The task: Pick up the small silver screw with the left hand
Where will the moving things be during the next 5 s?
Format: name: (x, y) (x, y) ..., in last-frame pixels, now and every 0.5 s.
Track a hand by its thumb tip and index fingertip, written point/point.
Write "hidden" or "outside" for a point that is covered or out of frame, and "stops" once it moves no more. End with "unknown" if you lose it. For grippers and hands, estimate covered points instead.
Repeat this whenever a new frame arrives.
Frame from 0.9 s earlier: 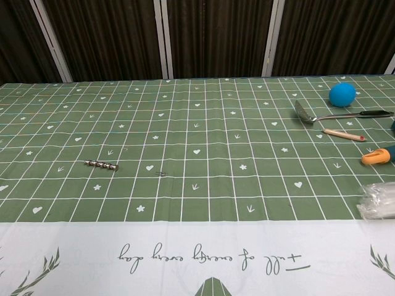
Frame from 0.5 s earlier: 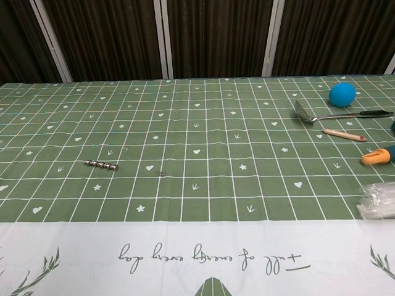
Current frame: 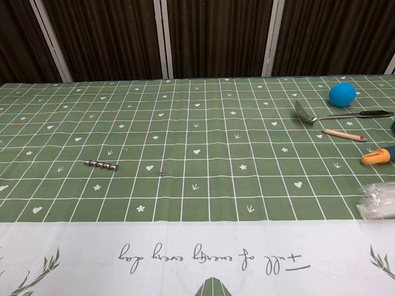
small silver screw-like rod: (101, 165) (101, 165) (101, 165) (101, 165) (101, 165) (102, 165) (106, 157) (114, 120) (135, 117) (149, 136) (154, 147)
left robot hand: outside outside (59, 141)/(64, 132) (71, 154)/(74, 146) (81, 162)/(83, 156) (87, 165)/(89, 160) (91, 155)/(93, 149) (104, 112)/(107, 107) (125, 107)/(128, 102) (140, 127)/(144, 122) (144, 138)/(147, 133)

